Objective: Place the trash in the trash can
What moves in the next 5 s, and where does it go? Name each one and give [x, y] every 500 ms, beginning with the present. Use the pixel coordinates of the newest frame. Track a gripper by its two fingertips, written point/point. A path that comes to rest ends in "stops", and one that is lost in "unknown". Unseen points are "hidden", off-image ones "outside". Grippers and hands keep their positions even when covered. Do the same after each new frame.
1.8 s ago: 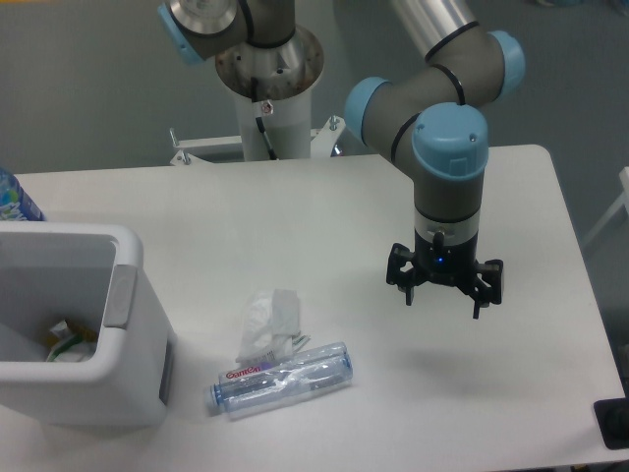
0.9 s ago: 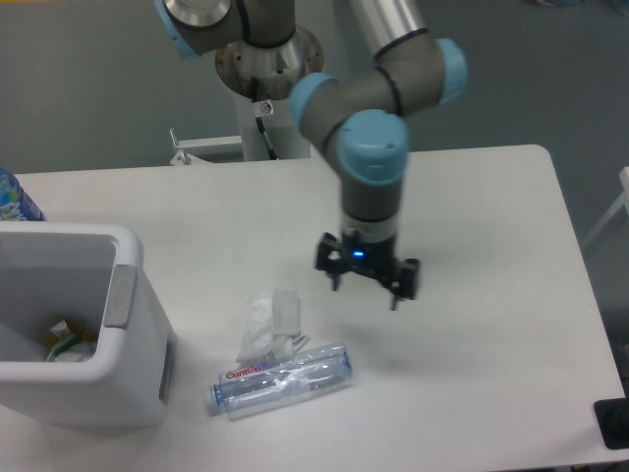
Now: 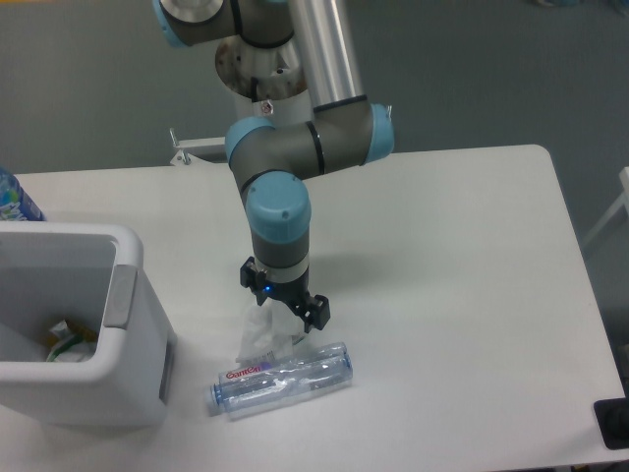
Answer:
crumpled white plastic wrapper: [270, 327] [268, 330] [266, 324] [263, 322] [245, 325] [165, 297] [70, 259] [59, 311] [72, 337] [79, 351] [79, 351]
gripper: [308, 328]/[265, 303] [295, 325]/[277, 315] [289, 316]/[289, 316] [289, 311]/[289, 311] [281, 321]/[281, 321] [225, 279]/[225, 279] [107, 249]/[107, 249] [92, 263]/[29, 220] [117, 286]/[49, 242] [279, 383]/[217, 347] [300, 403]/[254, 364]

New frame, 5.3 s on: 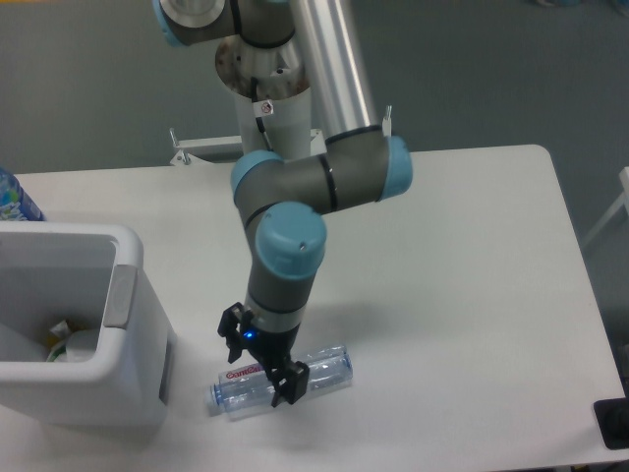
clear plastic bottle: [283, 380] [283, 380] [284, 379] [293, 379] [306, 383] [277, 373] [183, 321] [89, 269] [33, 248] [53, 289] [73, 330]
gripper: [277, 399]/[238, 359] [254, 410]/[220, 369] [251, 420]/[219, 380] [252, 422]/[231, 396] [284, 423]/[264, 403] [285, 414]/[254, 392] [199, 340]/[165, 308] [62, 234]/[31, 188] outside outside [94, 307]/[39, 223]

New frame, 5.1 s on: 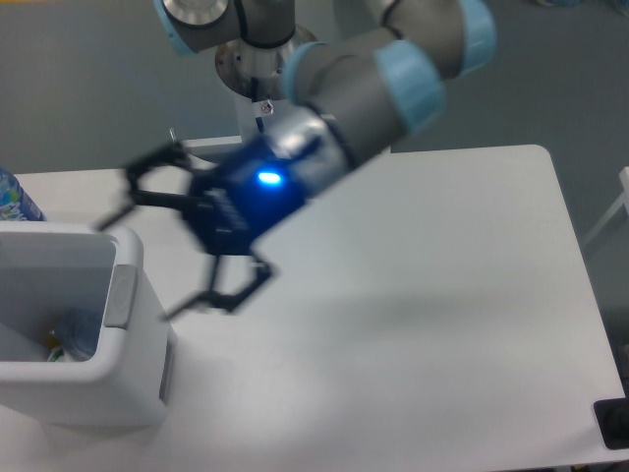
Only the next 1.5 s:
gripper: [157, 313]/[99, 233] [368, 333]/[304, 283] [458, 335]/[393, 308] [493, 309]/[433, 287]

